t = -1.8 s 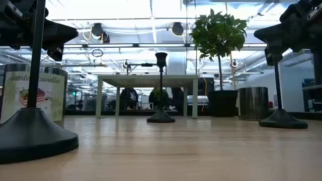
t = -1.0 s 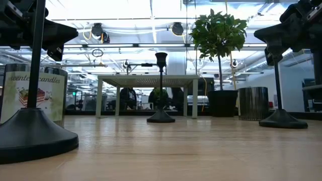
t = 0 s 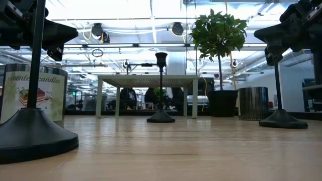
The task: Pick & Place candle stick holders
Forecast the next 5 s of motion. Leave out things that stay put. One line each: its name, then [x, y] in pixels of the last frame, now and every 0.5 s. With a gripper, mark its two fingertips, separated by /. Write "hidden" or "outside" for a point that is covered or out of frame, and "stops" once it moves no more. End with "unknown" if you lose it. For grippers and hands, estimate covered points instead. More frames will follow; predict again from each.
robot's right gripper: [258, 44]/[258, 44] [258, 44]/[258, 44] [258, 44]/[258, 44] [258, 44]/[258, 44] [258, 44]/[258, 44] [258, 44]/[258, 44] [258, 44]/[258, 44] [258, 44]/[258, 44] [258, 44]/[258, 44] [258, 40]/[257, 40] [254, 28]/[253, 29]

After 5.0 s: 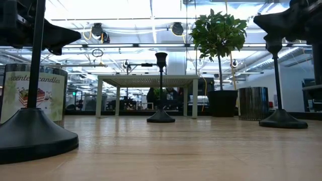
shiny silver candle jar: [253, 104] [253, 104] [253, 104] [255, 104] [258, 104] [261, 104] [238, 89] [205, 28] [183, 51] [179, 60] [182, 61]
robot's left gripper: [80, 35]/[79, 34] [84, 22]/[84, 21] [90, 26]/[91, 22] [92, 31]/[93, 27] stops
robot's right gripper: [254, 28]/[253, 29] [248, 34]/[247, 35] [239, 35]/[239, 37] [253, 73]/[254, 74] [256, 88]/[256, 87] [256, 90]/[256, 90] [234, 68]/[234, 68] [209, 8]/[209, 9] [179, 41]/[179, 41] [175, 49]/[176, 49] [178, 51]/[178, 51]

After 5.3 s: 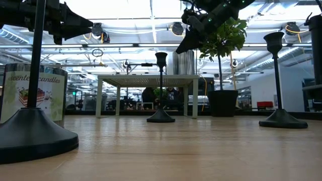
labelled silver candle jar: [34, 97] [34, 97] [34, 97] [34, 97] [34, 97] [34, 97] [34, 97] [34, 97] [34, 97] [41, 90] [84, 48]
robot's left gripper: [92, 30]/[93, 24] [92, 30]/[93, 24] [92, 31]/[93, 25] [92, 33]/[93, 27] [92, 32]/[93, 27] [93, 20]/[90, 13] outside [58, 59]/[45, 47] [30, 77]/[14, 66] [30, 74]/[29, 74] [75, 20]/[75, 20]
robot's right gripper: [178, 51]/[178, 51] [173, 42]/[174, 43] [196, 37]/[197, 40] [198, 61]/[199, 60] [193, 63]/[195, 61] [192, 57]/[194, 55] [192, 37]/[192, 37] [195, 28]/[193, 30] [198, 35]/[196, 36] [200, 39]/[197, 40] [199, 39]/[197, 39]

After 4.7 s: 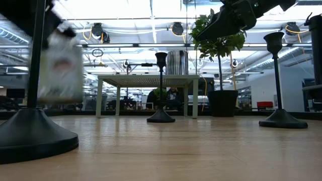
labelled silver candle jar: [56, 71] [103, 32] [114, 44] [123, 55] [120, 60] stops
robot's left gripper: [48, 47]/[48, 47] [99, 19]/[99, 19] [137, 39]/[137, 39] [123, 46]/[123, 46] [121, 52]/[121, 51] [124, 55]/[124, 55] [129, 53]/[129, 52] [134, 34]/[134, 33] [138, 28]/[137, 27] [139, 25]/[138, 23] [139, 24]/[138, 23]
robot's right gripper: [199, 39]/[197, 39] [199, 39]/[197, 39] [200, 39]/[197, 39] [200, 40]/[198, 40] [200, 40]/[198, 40] [200, 40]/[198, 40] [202, 36]/[199, 36] [242, 20]/[231, 25] outside outside outside

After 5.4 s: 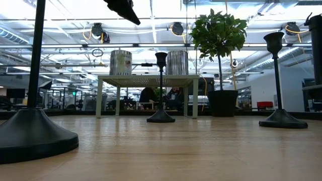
labelled silver candle jar: hidden hidden hidden [275, 77] [205, 40] [164, 16] [155, 30] [155, 46] [155, 62] stops
robot's left gripper: [139, 24]/[138, 23] [139, 24]/[138, 23] [141, 22]/[140, 21] [143, 20]/[142, 19] [143, 20]/[142, 19] [141, 15]/[142, 14] outside outside [135, 2]/[137, 0] stops
robot's right gripper: outside outside outside [279, 54]/[279, 54] [215, 24]/[215, 24] [167, 2]/[167, 2] [153, 27]/[153, 27] [151, 42]/[151, 42] [154, 54]/[154, 54] [153, 53]/[154, 53] [147, 48]/[148, 48]

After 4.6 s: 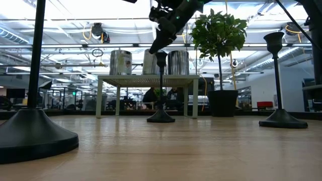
black candlestick holder: [34, 82] [34, 82] [34, 82] [34, 82] [34, 82] [34, 82] [34, 82] [34, 82] [34, 82] [64, 62] [114, 32]
robot's left gripper: [135, 2]/[137, 0] [134, 3]/[136, 2] [125, 11]/[125, 9] [105, 4]/[104, 0] [82, 49]/[74, 46] [68, 62]/[57, 55] [64, 63]/[41, 48] [53, 47]/[19, 26] [60, 37]/[19, 14] [67, 29]/[65, 28] outside
robot's right gripper: [152, 52]/[152, 52] [147, 47]/[148, 47] [163, 16]/[163, 19] [193, 27]/[191, 33] [198, 44]/[195, 49] [194, 42]/[192, 45] [194, 39]/[192, 42] [193, 38]/[191, 40] [193, 38]/[191, 40] [193, 37]/[191, 39] [192, 35]/[190, 37]

